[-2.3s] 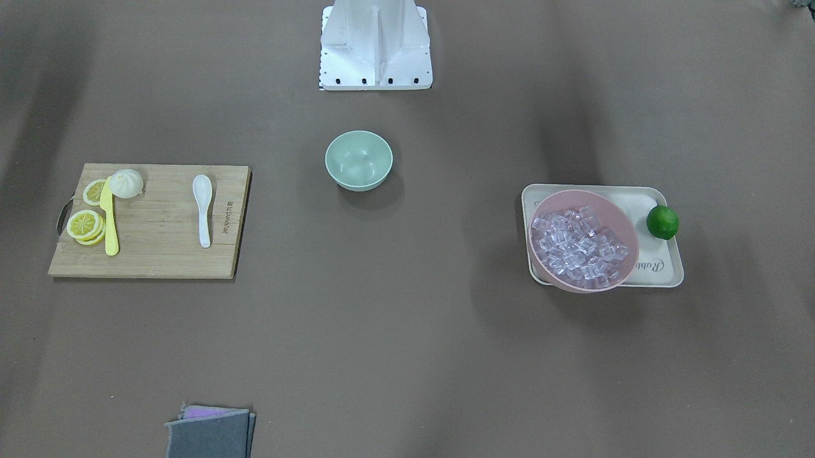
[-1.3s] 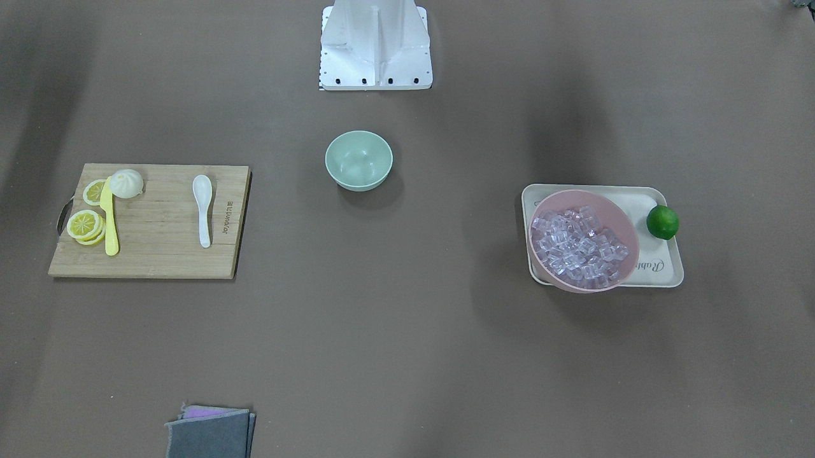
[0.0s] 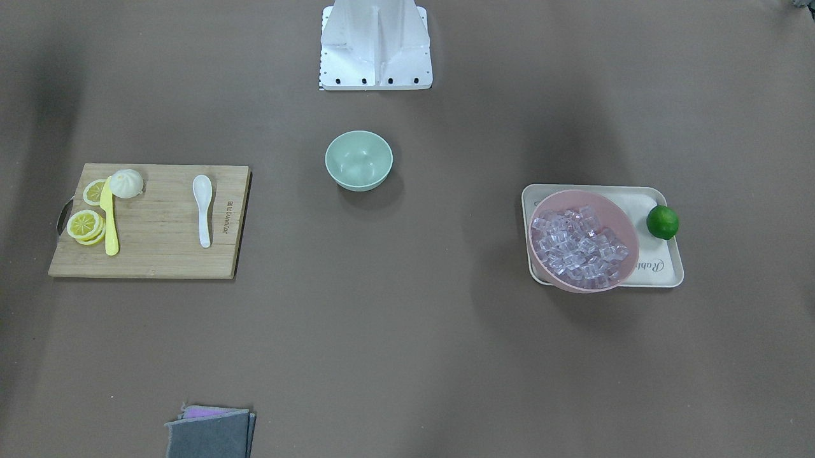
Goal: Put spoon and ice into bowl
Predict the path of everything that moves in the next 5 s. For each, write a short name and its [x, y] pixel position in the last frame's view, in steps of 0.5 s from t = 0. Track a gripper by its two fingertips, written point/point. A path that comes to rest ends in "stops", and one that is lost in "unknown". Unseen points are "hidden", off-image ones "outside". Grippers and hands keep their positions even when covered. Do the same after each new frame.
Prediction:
robot's left gripper: outside outside/[798, 160] [712, 213]/[661, 190] [639, 229]/[591, 209] [601, 229]/[559, 210] [601, 227]/[568, 211] [608, 226]/[577, 212] [608, 228]/[577, 214] [607, 229]/[577, 216] [599, 227]/[577, 217] [593, 225]/[579, 218]
robot's right gripper: outside outside [72, 158]/[16, 169] [136, 168]/[83, 175] [151, 170]/[98, 178] stops

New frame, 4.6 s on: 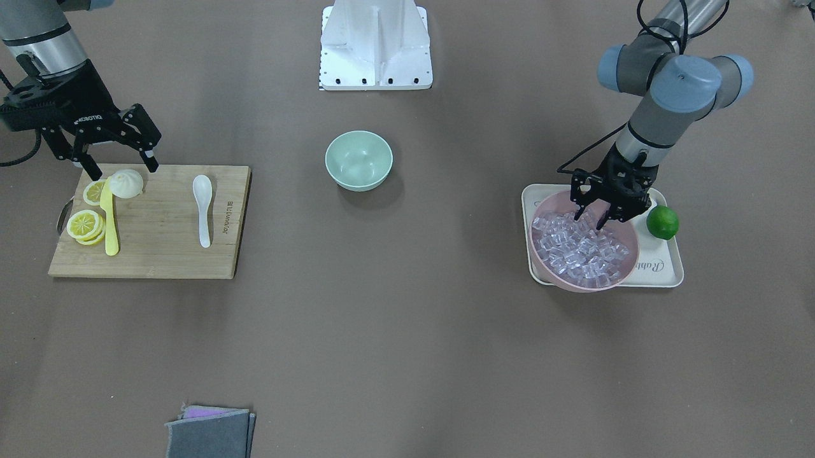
clear ice cube: [588, 221] [587, 217] [577, 211] [543, 201] [494, 184] [434, 163] [374, 142] [361, 157] [353, 170] stops
robot's left gripper: [597, 226]/[578, 218] [593, 224]/[579, 218] [593, 217]/[579, 209] [555, 207]/[540, 200] [459, 183]/[444, 177] [395, 156]/[381, 151] [379, 148]/[365, 144] [388, 153]/[360, 144] [418, 150]/[375, 135] [601, 189]/[549, 178] outside/[763, 179]
robot's right gripper: [153, 171]/[100, 179] [153, 171]/[100, 179] [154, 171]/[101, 179] [155, 173]/[102, 180] [156, 183]/[104, 189] [165, 197]/[112, 203] [164, 199]/[111, 205] [164, 199]/[112, 205] [164, 201]/[111, 206] [177, 208]/[125, 213] [201, 211]/[152, 217]

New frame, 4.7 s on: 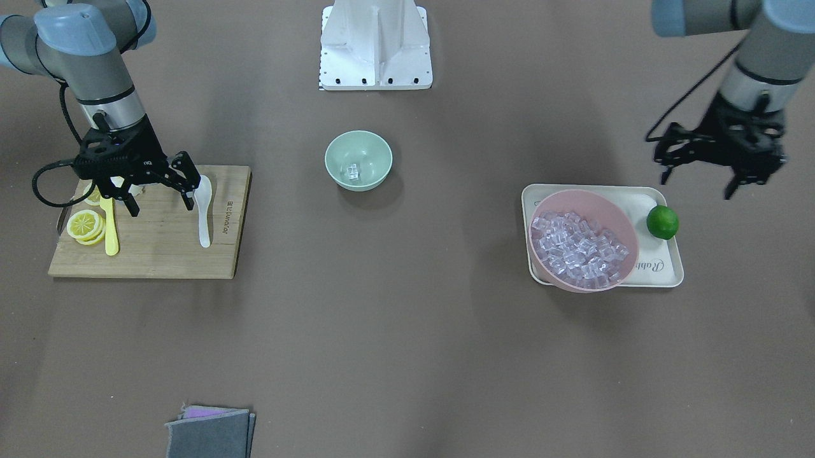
white ceramic spoon: [202, 205] [202, 205] [202, 205] [202, 205] [213, 205] [231, 206] [250, 206] [305, 179] [325, 170] [337, 167] [346, 164]
robot's left gripper: [720, 196]/[662, 183] outside/[810, 175] outside outside outside outside outside outside stops
robot's right gripper: [190, 210]/[139, 215] [208, 212]/[164, 218] [215, 215]/[183, 219] [220, 214]/[189, 219] [217, 216]/[193, 219] [218, 217]/[209, 219] [256, 213]/[247, 213] [313, 186]/[305, 184] [338, 164]/[330, 162] [343, 160]/[335, 158] [355, 157]/[313, 148]

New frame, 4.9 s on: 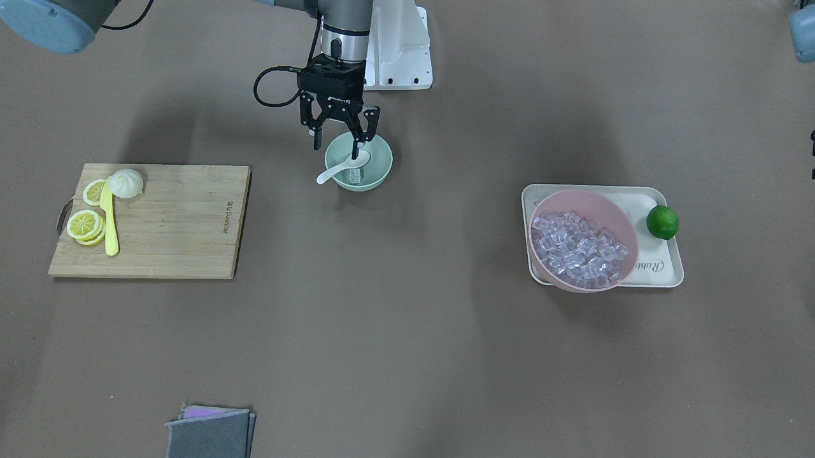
robot's right gripper: [353, 160]/[319, 151] [328, 170]/[277, 161] [228, 202]/[165, 202] [50, 218]/outside outside outside outside outside outside stops

